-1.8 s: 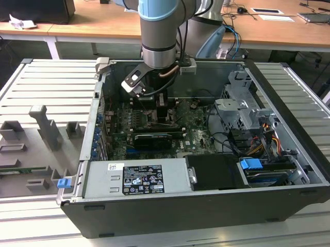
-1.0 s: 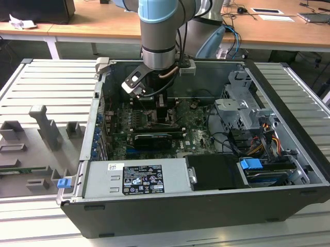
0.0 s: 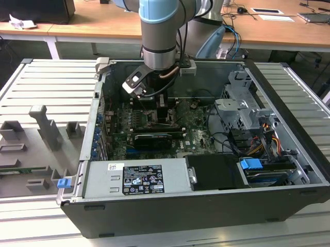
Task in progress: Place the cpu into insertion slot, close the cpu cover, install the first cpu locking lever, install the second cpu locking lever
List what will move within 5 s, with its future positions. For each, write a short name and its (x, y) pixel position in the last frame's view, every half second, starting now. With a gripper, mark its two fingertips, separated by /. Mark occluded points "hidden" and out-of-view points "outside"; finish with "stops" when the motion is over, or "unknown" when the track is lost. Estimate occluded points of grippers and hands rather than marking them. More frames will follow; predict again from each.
gripper: (162, 123)/(161, 113) (162, 124)/(161, 114) (162, 125)/(161, 115) (162, 124)/(161, 113) (162, 124)/(161, 112) (162, 123)/(161, 111) (162, 121)/(161, 114) (162, 117)/(162, 117) stops

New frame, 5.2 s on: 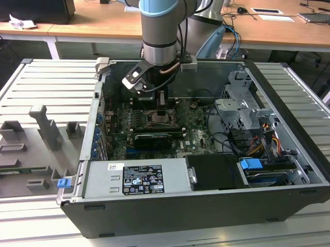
gripper: (162, 116)/(162, 116) (163, 116)/(163, 116) (164, 114)/(164, 114) (164, 114)/(164, 114) (164, 113)/(164, 112) (164, 112)/(164, 112) (165, 111)/(165, 111) (165, 107)/(165, 107) (165, 106)/(165, 105) (166, 105)/(166, 104) (168, 103)/(168, 103)

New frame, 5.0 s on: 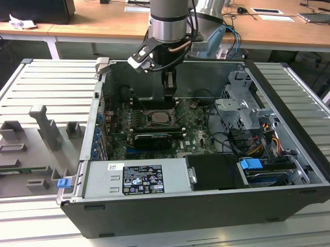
gripper: (168, 103)/(168, 103) (172, 102)/(172, 102) (174, 102)/(174, 101) (176, 101)/(176, 101) (179, 101)/(179, 101) (182, 101)/(182, 101) (185, 102)/(185, 101) (187, 103)/(187, 103) (189, 104)/(189, 104) (190, 105)/(190, 105) (192, 105)/(192, 105)

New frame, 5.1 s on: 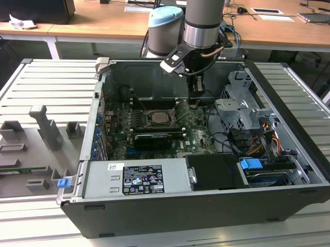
metal CPU socket cover: (180, 111) (180, 111) (180, 111) (179, 111) (175, 111) (172, 111) (168, 111) (162, 115) (160, 117) stops
gripper: (192, 105)/(192, 105) (195, 106)/(195, 105) (195, 108)/(195, 108) (194, 109)/(194, 109) (189, 109)/(189, 109) (184, 109)/(184, 109) (178, 109)/(178, 109) (174, 109)/(174, 109) (171, 110)/(171, 110) (170, 111)/(170, 111) (169, 112)/(169, 112)

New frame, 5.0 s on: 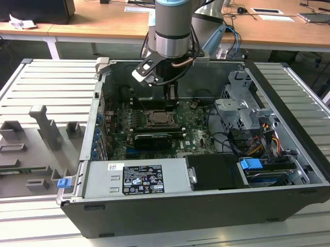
gripper: (169, 112)/(169, 112) (169, 112)/(169, 112) (168, 112)/(168, 112) (167, 112)/(167, 112) (167, 112)/(167, 112) (166, 112)/(166, 112) (165, 113)/(165, 113) (162, 114)/(162, 114) stops

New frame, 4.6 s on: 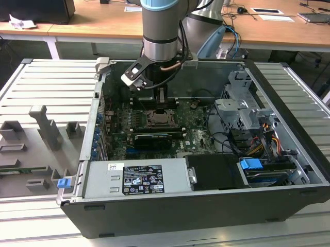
gripper: (160, 114)/(160, 114) (160, 114)/(160, 114) (160, 114)/(160, 114) (160, 113)/(160, 113) (160, 112)/(160, 112) (161, 110)/(161, 110) (161, 108)/(161, 108) (161, 103)/(161, 103) stops

